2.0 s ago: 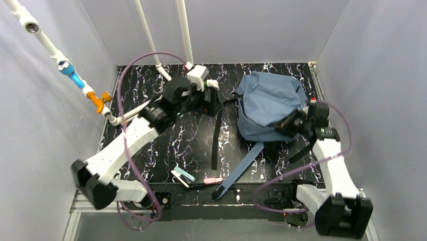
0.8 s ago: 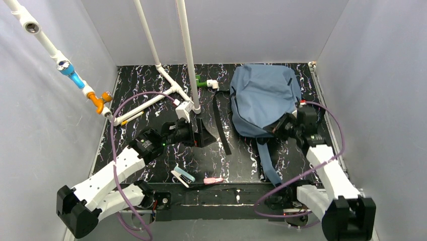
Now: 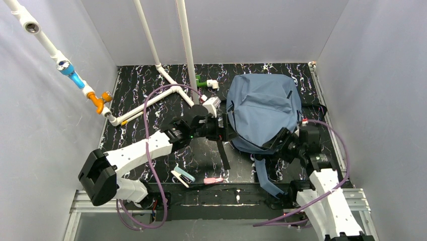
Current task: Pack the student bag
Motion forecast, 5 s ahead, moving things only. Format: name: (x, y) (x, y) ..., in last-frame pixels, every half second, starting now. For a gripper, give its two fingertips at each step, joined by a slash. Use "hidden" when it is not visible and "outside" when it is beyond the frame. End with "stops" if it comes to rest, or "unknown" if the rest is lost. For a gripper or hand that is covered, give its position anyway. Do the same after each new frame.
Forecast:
robot's left gripper: (224, 134)/(237, 134) (228, 134)/(243, 135) (227, 133)/(242, 135) (231, 114)/(245, 115) (234, 119)/(243, 119) (238, 121)/(240, 121) (238, 122)/(240, 122) (236, 121)/(241, 121) (237, 124)/(240, 124) (233, 121)/(241, 121) (211, 127)/(222, 128)
robot's right gripper: (263, 145)/(274, 154) (280, 106)/(297, 117) (291, 90)/(302, 98) (290, 87)/(297, 91) (288, 90)/(289, 90) (270, 90)/(270, 90) (238, 92)/(238, 92) (255, 85)/(255, 85) (232, 96)/(232, 96) (255, 88)/(268, 92) (257, 105)/(269, 107)

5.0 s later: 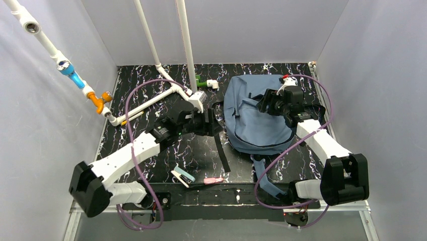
pink highlighter: (213, 180) (213, 180) (213, 180) hidden hidden hidden hidden (267, 113) (265, 104) (263, 97) (261, 102)
robot's left gripper: (211, 127)/(222, 128) (181, 138)/(194, 138) (166, 131)/(184, 130) (163, 131)/(181, 130) (164, 131)/(181, 130) (164, 132)/(182, 130) (170, 132)/(188, 132) (175, 133)/(192, 134) (176, 137)/(193, 137) (178, 140)/(194, 139) (180, 142)/(196, 141)
robot's right gripper: (257, 105)/(269, 107) (246, 111)/(264, 109) (215, 171)/(225, 156) (214, 184)/(219, 170) (215, 182)/(217, 175) (217, 164)/(220, 160) (257, 120)/(263, 120) (263, 114)/(269, 115) (260, 105)/(265, 106) (260, 95)/(265, 97) (258, 97)/(270, 99)

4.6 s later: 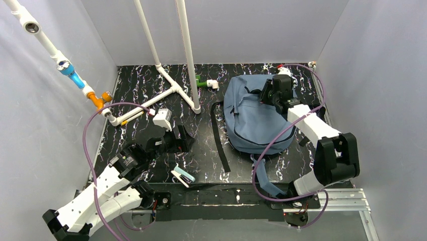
pink highlighter: (262, 97) (260, 103) (259, 108) (260, 108) (262, 102) (263, 99) (259, 96) (256, 93) (257, 92) hidden hidden
robot's left gripper: (178, 139)/(194, 139) (180, 142)/(196, 141) (184, 141)/(199, 141) (222, 109)/(235, 113) (244, 90)/(254, 97) (257, 89)/(257, 90) (253, 91)/(253, 91) (251, 91)/(251, 91) (254, 93)/(254, 93) (256, 95)/(256, 95) (255, 99)/(255, 100)
robot's right gripper: (260, 95)/(265, 97) (258, 97)/(270, 99) (259, 103)/(265, 104) (264, 103)/(265, 103) (267, 96)/(267, 96) (269, 95)/(269, 95) (265, 90)/(265, 91) (265, 85)/(266, 86) (269, 84)/(269, 84) (265, 82)/(266, 86) (258, 89)/(267, 97)

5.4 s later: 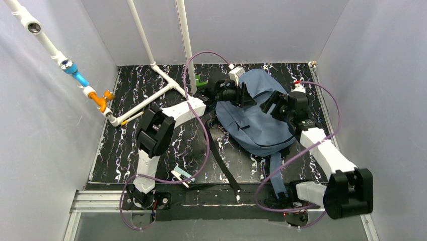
light blue and white stapler: (183, 176) (183, 176) (183, 176) hidden hidden hidden (235, 112) (280, 106) (272, 105) (266, 101) (264, 98)
robot's left gripper: (253, 101)/(257, 103) (240, 101)/(249, 104) (168, 101)/(185, 106) (148, 104)/(168, 108) (149, 106)/(170, 110) (153, 108)/(173, 112) (170, 107)/(189, 111) (238, 99)/(252, 108) (248, 92)/(258, 101) (256, 86)/(260, 89) (260, 89)/(260, 89)
robot's right gripper: (261, 105)/(274, 112) (257, 121)/(273, 124) (201, 161)/(216, 148) (175, 184)/(187, 167) (181, 183)/(190, 170) (182, 176)/(187, 168) (218, 115)/(226, 112) (277, 105)/(286, 107) (274, 106)/(280, 109) (264, 104)/(267, 107) (260, 96)/(262, 101)

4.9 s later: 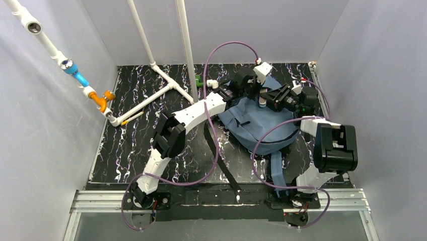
robot's left gripper: (260, 90)/(260, 90) (259, 88)/(259, 88) (256, 92)/(256, 92) (257, 93)/(257, 93) (257, 94)/(257, 94) (255, 92)/(255, 92) (255, 93)/(255, 93) (254, 94)/(254, 94) (250, 99)/(259, 103) (204, 124)/(217, 130) (144, 141)/(160, 130)
robot's right gripper: (260, 94)/(261, 99) (258, 81)/(257, 92) (257, 90)/(268, 99) (261, 102)/(271, 103) (254, 90)/(256, 93) (252, 84)/(254, 91) (257, 92)/(261, 97) (245, 92)/(245, 92) (261, 97)/(266, 100) (264, 119)/(275, 120) (262, 118)/(273, 119)

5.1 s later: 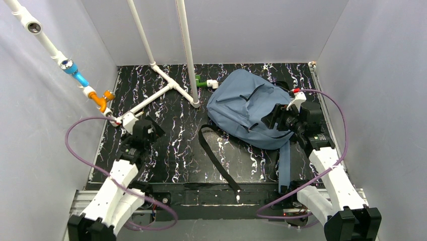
robot's left gripper: (142, 141)/(157, 128) (140, 129)/(142, 124) (135, 117)/(135, 116) (136, 112)/(136, 112) (138, 117)/(140, 110) (155, 116)/(165, 108) (143, 107)/(158, 106) (134, 107)/(142, 108) (130, 107)/(140, 108) (128, 118)/(138, 118) (130, 126)/(142, 126)

